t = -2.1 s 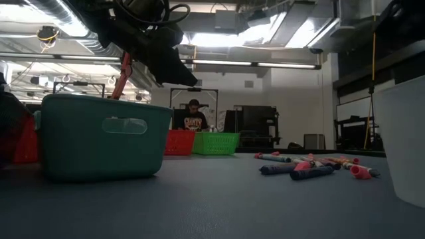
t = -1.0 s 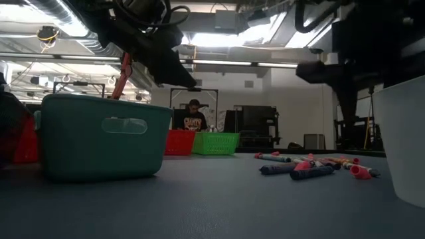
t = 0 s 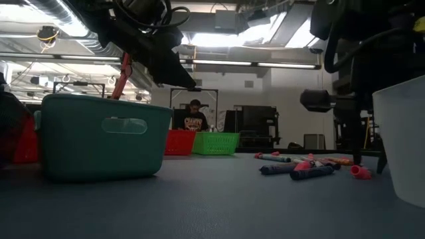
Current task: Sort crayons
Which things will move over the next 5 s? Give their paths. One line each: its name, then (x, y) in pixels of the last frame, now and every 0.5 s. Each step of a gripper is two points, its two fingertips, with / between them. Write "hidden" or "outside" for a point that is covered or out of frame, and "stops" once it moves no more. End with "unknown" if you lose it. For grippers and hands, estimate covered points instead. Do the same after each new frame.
gray crayon: (365, 170) (371, 170) (352, 153) (291, 124) (243, 104) (228, 100) (215, 83) (210, 73) (209, 72) (209, 76) (201, 79)
robot's left gripper: (194, 88)/(195, 86) (195, 86)/(196, 84) (198, 82)/(199, 79) (201, 75)/(202, 72) (202, 72)/(202, 69) (202, 72)/(202, 68) (205, 68)/(205, 65) (207, 65)/(208, 62) (207, 64)/(208, 62) (208, 63)/(208, 63) (200, 72)/(200, 72)
robot's right gripper: (379, 171)/(360, 167) (374, 169)/(372, 169) (359, 154)/(356, 154) (294, 117)/(292, 116) (242, 97)/(241, 96) (234, 98)/(233, 97) (215, 76)/(215, 75) (207, 62)/(207, 62) (207, 61)/(207, 62) (207, 62)/(207, 62) (224, 87)/(223, 88)

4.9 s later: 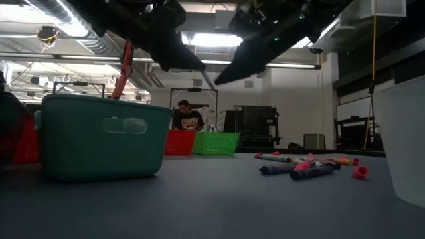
gray crayon: (208, 80) (175, 74) (145, 96) (116, 118) hidden hidden hidden hidden hidden hidden hidden
orange crayon: (325, 161) (325, 161) (325, 161) (325, 161) (325, 161) (325, 161) (325, 161) (325, 161) (323, 161) (321, 160) (312, 156)
yellow crayon: (335, 161) (335, 161) (335, 161) (335, 161) (335, 161) (335, 161) (335, 161) (335, 161) (339, 161) (342, 161) (345, 161)
robot's left gripper: (204, 68)/(204, 68) (175, 63)/(175, 62) (126, 79)/(125, 78) (132, 92)/(126, 83) (142, 95)/(138, 89) (146, 96)/(142, 91) (148, 95)/(144, 89) (161, 91)/(158, 87) (170, 86)/(167, 82) (177, 86)/(176, 83) (180, 90)/(180, 87)
robot's right gripper: (216, 77)/(217, 79) (244, 106)/(242, 106) (247, 108)/(245, 109) (277, 126)/(277, 125) (299, 139)/(303, 137) (310, 149)/(316, 147) (313, 159)/(319, 157) (312, 159)/(318, 157) (311, 158)/(313, 157) (311, 157)/(312, 157) (310, 154)/(311, 154)

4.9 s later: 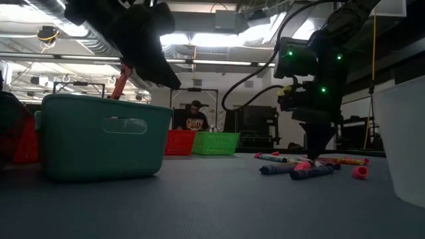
orange crayon: (319, 160) (286, 141) (251, 119) (230, 95) (219, 77) (217, 70) (216, 67) (216, 67) (216, 68) (201, 87) (171, 85)
robot's left gripper: (180, 89)/(179, 86) (183, 89)/(183, 86) (186, 86)/(186, 83) (186, 86)/(186, 83) (193, 77)/(194, 73) (205, 59)/(206, 55) (208, 53)/(209, 49) (208, 52)/(209, 50) (208, 51)/(208, 51) (196, 70)/(197, 70) (175, 63)/(175, 62)
robot's right gripper: (311, 157)/(312, 157) (290, 138)/(291, 138) (245, 110)/(245, 111) (223, 84)/(223, 85) (213, 59)/(212, 60) (211, 52)/(211, 53) (211, 52)/(211, 53) (211, 52)/(211, 53) (211, 52)/(210, 55) (247, 99)/(244, 105) (261, 110)/(257, 116)

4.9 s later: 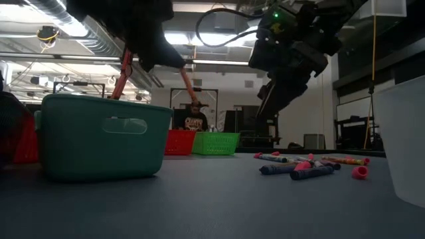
orange crayon: (188, 85) (104, 83) (41, 99) hidden hidden hidden hidden hidden hidden hidden hidden
teal crayon: (272, 158) (272, 158) (272, 158) (272, 158) (272, 158) (272, 158) (272, 158) (271, 158) (265, 159) (252, 159) (239, 160)
yellow-green crayon: (286, 160) (286, 160) (286, 160) (286, 160) (286, 160) (286, 160) (286, 160) (285, 160) (282, 159) (277, 156) (272, 153)
robot's left gripper: (184, 67)/(184, 66) (108, 67)/(108, 67) (53, 88)/(53, 87) (64, 93)/(65, 90) (98, 85)/(99, 81) (121, 71)/(121, 66) (121, 71)/(122, 66) (121, 71)/(122, 66) (122, 71)/(122, 66) (132, 72)/(133, 67) (164, 94)/(164, 91)
robot's right gripper: (261, 110)/(257, 116) (262, 110)/(257, 116) (262, 111)/(258, 116) (263, 125)/(263, 125) (275, 138)/(278, 136) (274, 151)/(276, 148) (269, 148)/(274, 147) (269, 148)/(274, 147) (271, 162)/(276, 160) (272, 163)/(274, 162) (271, 160)/(272, 159)

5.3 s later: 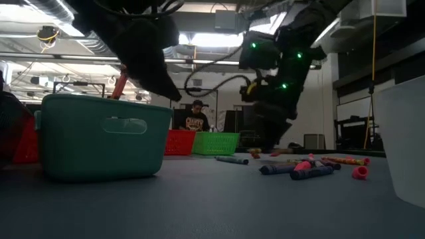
teal crayon: (232, 160) (221, 160) (210, 161) (205, 161) stops
yellow-green crayon: (270, 151) (250, 137) (230, 124) hidden hidden hidden hidden hidden hidden hidden hidden
robot's left gripper: (181, 102)/(180, 99) (200, 127)/(199, 126) (198, 137)/(197, 136) (199, 136)/(198, 135) (209, 125)/(207, 125) (229, 97)/(227, 96) (240, 122)/(237, 121) (216, 144)/(211, 144) (208, 159)/(202, 160) (205, 168)/(200, 169) (202, 170)/(202, 170)
robot's right gripper: (263, 148)/(264, 147) (234, 116)/(234, 116) (220, 107)/(220, 107) (211, 112)/(213, 112) (211, 106)/(216, 107) (230, 79)/(234, 80) (241, 69)/(245, 71) (245, 74)/(249, 76) (246, 75)/(250, 77) (248, 77)/(252, 79) (267, 90)/(270, 91)

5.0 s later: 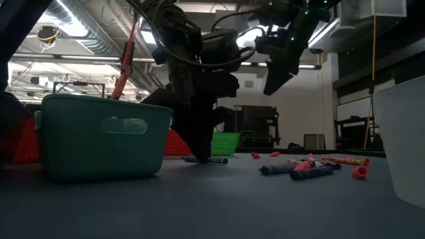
teal crayon: (205, 160) (206, 135) (185, 94) (117, 75) (58, 58) (19, 50) hidden hidden hidden hidden hidden
robot's left gripper: (202, 170)/(202, 170) (209, 140)/(209, 140) (189, 96)/(189, 96) (104, 80)/(104, 80) (38, 56)/(38, 56) (3, 52)/outside (11, 59)/outside (97, 93)/(86, 87) (187, 96)/(182, 94) (232, 87)/(231, 85) (232, 94)/(232, 93)
robot's right gripper: (267, 90)/(270, 91) (273, 99)/(276, 100) (276, 106)/(278, 106) (275, 105)/(277, 106) (275, 105)/(277, 106) (275, 105)/(277, 106) (274, 105)/(277, 106) (275, 105)/(277, 106) (274, 103)/(274, 105) (278, 99)/(275, 102) (283, 89)/(276, 93)

